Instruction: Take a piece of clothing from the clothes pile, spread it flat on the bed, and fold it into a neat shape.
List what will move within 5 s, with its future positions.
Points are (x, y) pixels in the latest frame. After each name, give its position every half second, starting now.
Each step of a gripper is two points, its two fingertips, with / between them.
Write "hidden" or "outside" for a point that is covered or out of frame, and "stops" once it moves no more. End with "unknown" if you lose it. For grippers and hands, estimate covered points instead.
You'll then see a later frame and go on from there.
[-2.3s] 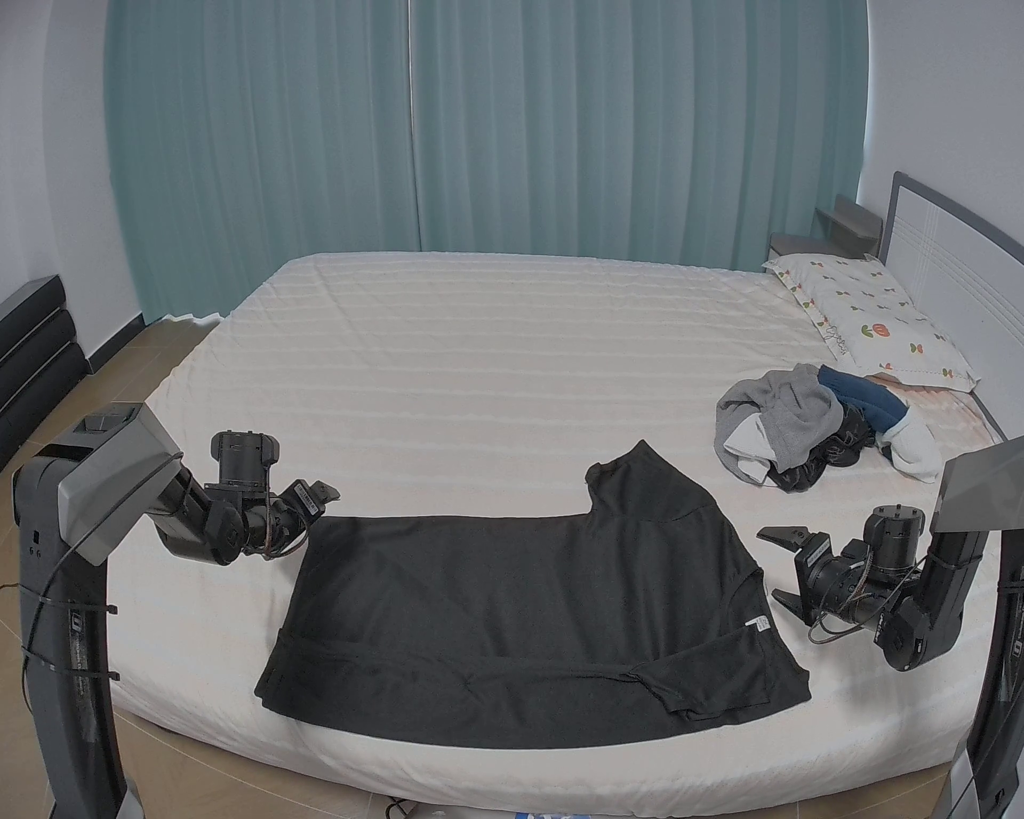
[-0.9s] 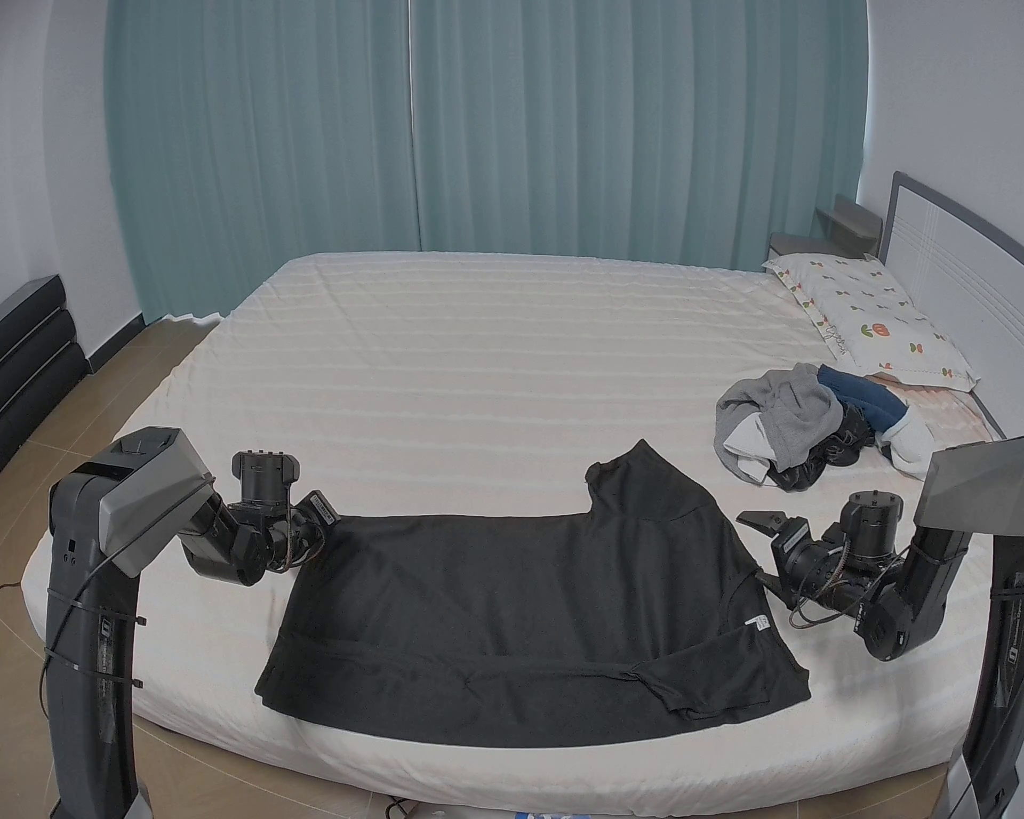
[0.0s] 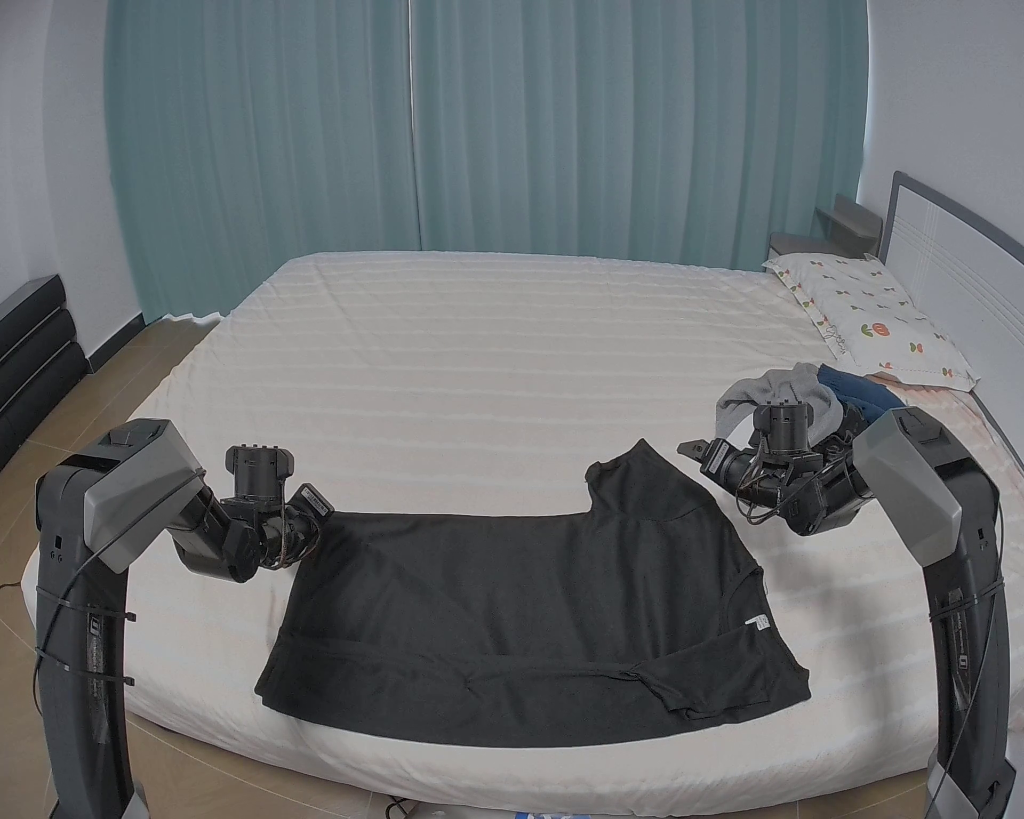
black T-shirt: (544, 614) (542, 609) (541, 608) (536, 606) (531, 603) (531, 604) (531, 605) (533, 617) (537, 636) (539, 648) (539, 649)
robot's left gripper: (321, 518)/(323, 516) (310, 512)/(312, 509) (302, 507)/(304, 505) (291, 501)/(293, 498) (286, 494)/(288, 491) (281, 485)/(283, 482) (282, 496)/(284, 494) (283, 521)/(285, 519) (279, 552)/(282, 550) (285, 603)/(288, 601) (287, 623)/(291, 621)
robot's right gripper: (687, 442)/(729, 474) (711, 457)/(713, 459) (718, 457)/(720, 459) (733, 466)/(735, 468) (737, 456)/(739, 457) (729, 461)/(731, 463) (743, 459)/(745, 461) (745, 480)/(746, 482) (753, 520)/(755, 522) (758, 569)/(760, 570) (759, 583)/(760, 584)

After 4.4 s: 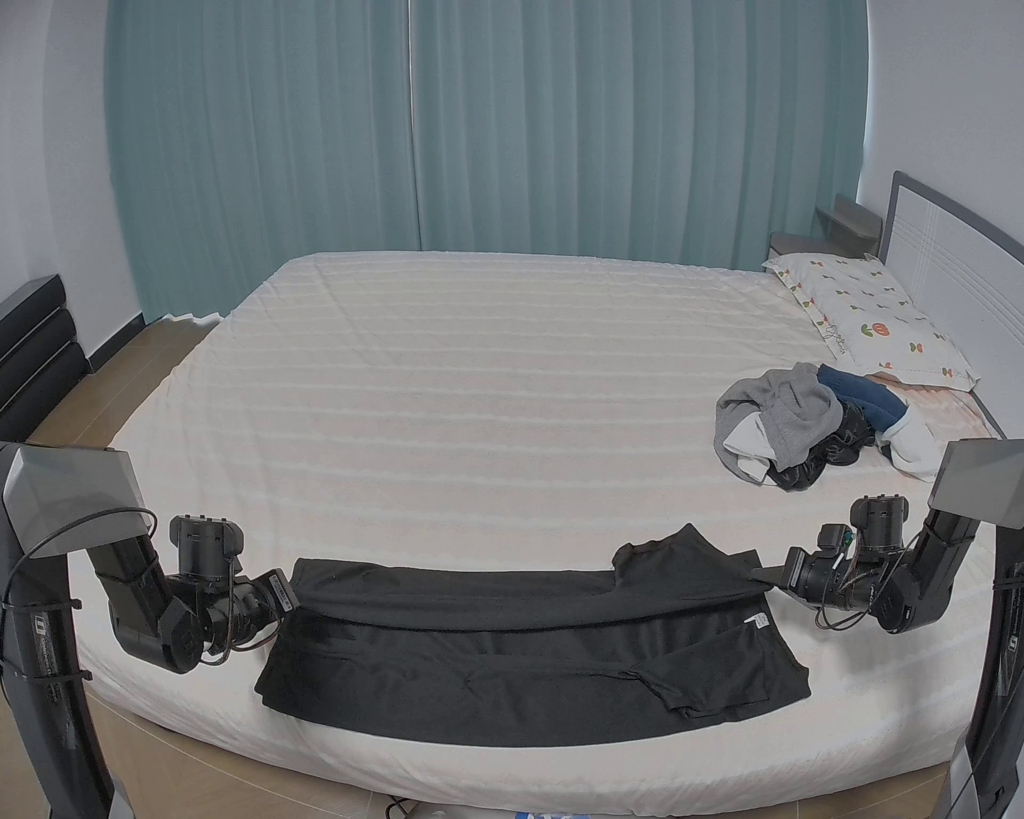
robot's left gripper: (283, 594)/(286, 592) (288, 622)/(291, 620) (288, 632)/(291, 631) (287, 645)/(296, 641) (252, 633)/(308, 606) (256, 584)/(302, 541) (282, 593)/(328, 551) (297, 582)/(315, 566) (293, 572)/(295, 570) stops
robot's right gripper: (757, 566)/(759, 568) (758, 583)/(759, 584) (762, 592)/(763, 593) (756, 605)/(767, 609) (757, 564)/(787, 589) (748, 536)/(773, 572) (740, 542)/(765, 578) stops

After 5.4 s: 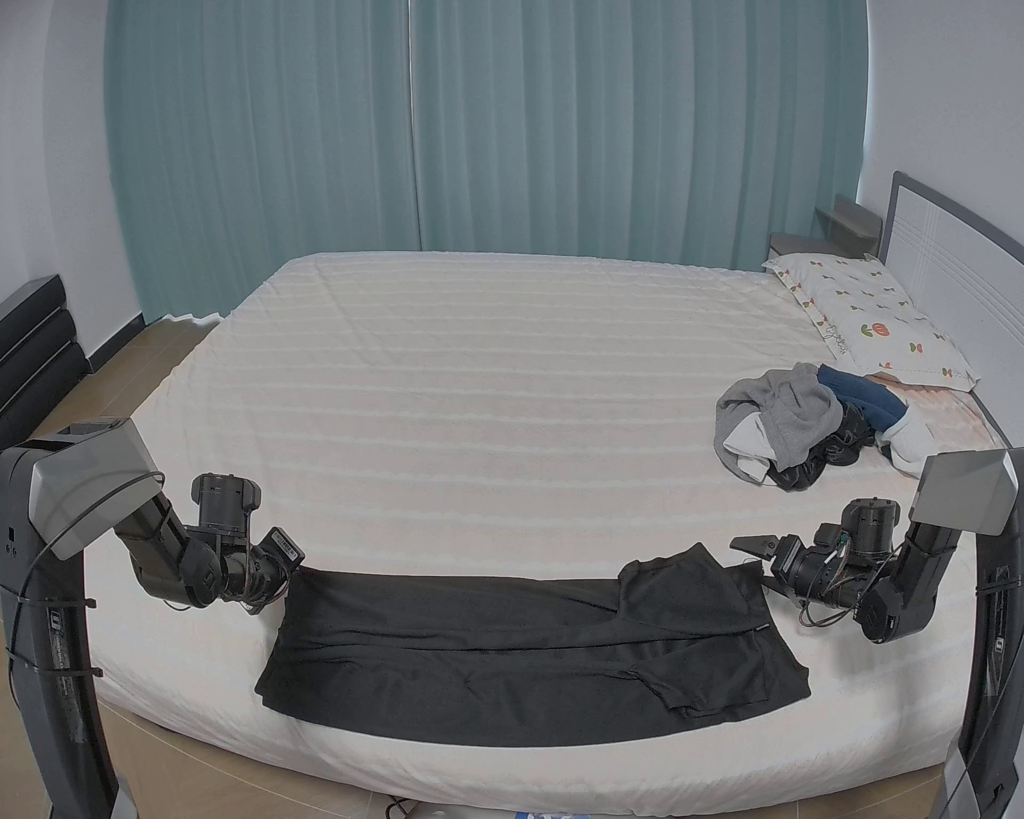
robot's left gripper: (293, 570)/(295, 568) (291, 571)/(294, 568) (285, 574)/(287, 571) (272, 590)/(298, 559) (263, 584)/(295, 530) (262, 574)/(293, 519) (262, 574)/(293, 519) (262, 575)/(293, 520) stops
robot's right gripper: (735, 537)/(762, 572) (747, 554)/(748, 556) (761, 554)/(763, 556) (758, 545)/(770, 561) (736, 513)/(764, 549) (711, 553)/(744, 579) (712, 568)/(733, 582) (735, 582)/(737, 583) (751, 610)/(753, 610) (742, 589)/(775, 607) (723, 569)/(766, 602)

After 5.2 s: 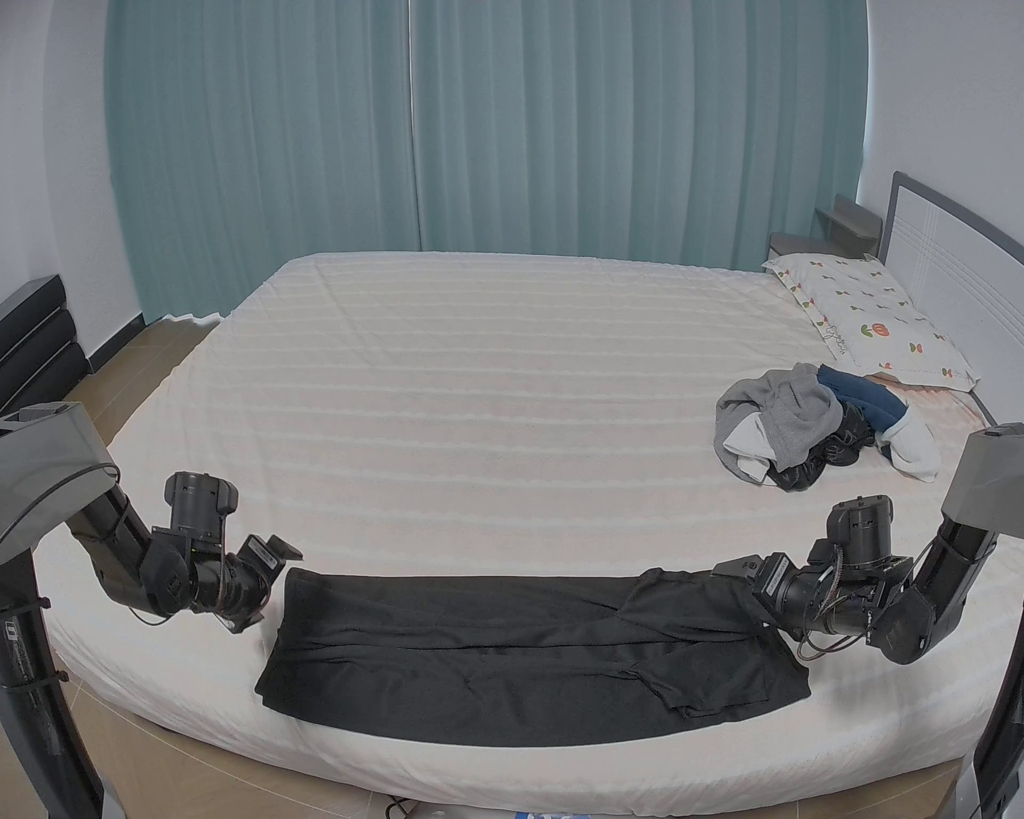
black T-shirt: (533, 654) (533, 654) (533, 654) (533, 654) (532, 654) (532, 653) (529, 648) (524, 638) (521, 632) (529, 648) (533, 656)
robot's left gripper: (263, 612)/(301, 556) (276, 640)/(320, 588) (277, 639)/(316, 594) (290, 616)/(292, 613) (276, 592)/(278, 589) (274, 588)/(276, 585) (275, 587)/(278, 584) (275, 570)/(277, 566) (265, 517)/(266, 513) (275, 598)/(278, 596) (275, 632)/(282, 627)
robot's right gripper: (718, 563)/(758, 606) (710, 584)/(751, 627) (708, 588)/(750, 631) (706, 593)/(749, 635) (705, 598)/(748, 642) (696, 591)/(738, 640) (701, 584)/(734, 622) (716, 580)/(718, 583) (733, 541)/(735, 544) (733, 604)/(736, 607) (726, 617)/(738, 626)

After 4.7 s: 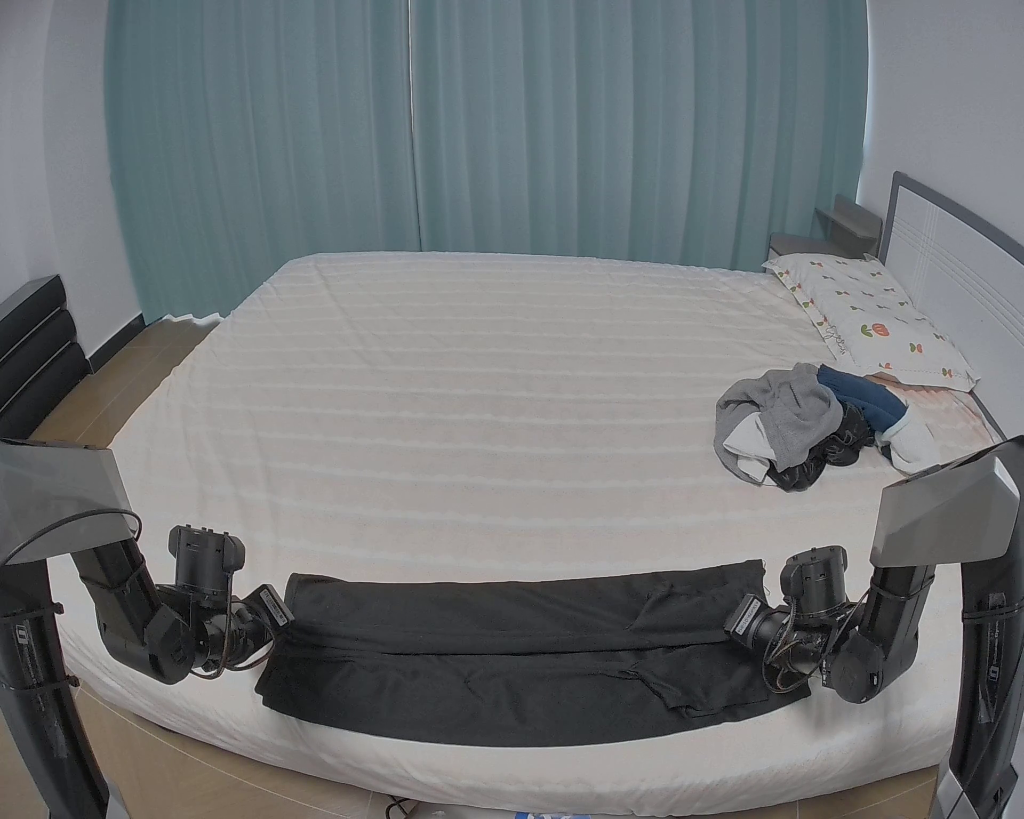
robot's left gripper: (277, 619)/(280, 617) (254, 645)/(300, 612) (257, 624)/(298, 574) (266, 613)/(297, 556) (270, 620)/(301, 563) stops
robot's right gripper: (731, 616)/(734, 618) (713, 595)/(757, 630) (733, 550)/(775, 590) (714, 545)/(758, 578) (711, 571)/(740, 592) (731, 548)/(733, 550) (729, 569)/(732, 572) (705, 542)/(751, 566) (629, 559)/(688, 562) (611, 564)/(672, 558) (640, 563)/(644, 563)

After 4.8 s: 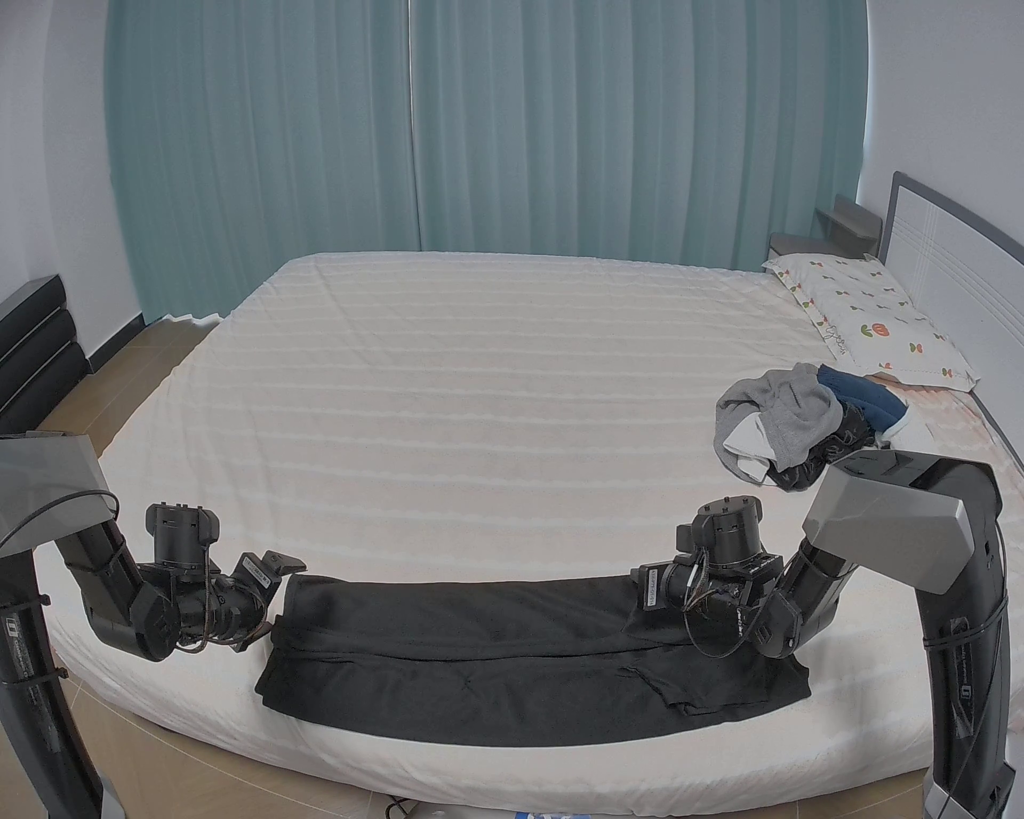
black T-shirt: (533, 656) (533, 656) (533, 656) (533, 656) (533, 656) (533, 656) (533, 656) (533, 656) (533, 656) (533, 647) (533, 633)
robot's right gripper: (635, 563)/(649, 561) (635, 557)/(639, 557) (624, 564)/(652, 561) (626, 582)/(664, 574) (639, 570)/(643, 569) (610, 555)/(672, 553) (677, 544)/(730, 557) (681, 564)/(729, 577) (721, 571)/(723, 572) (717, 544)/(760, 576) (745, 544)/(773, 597)

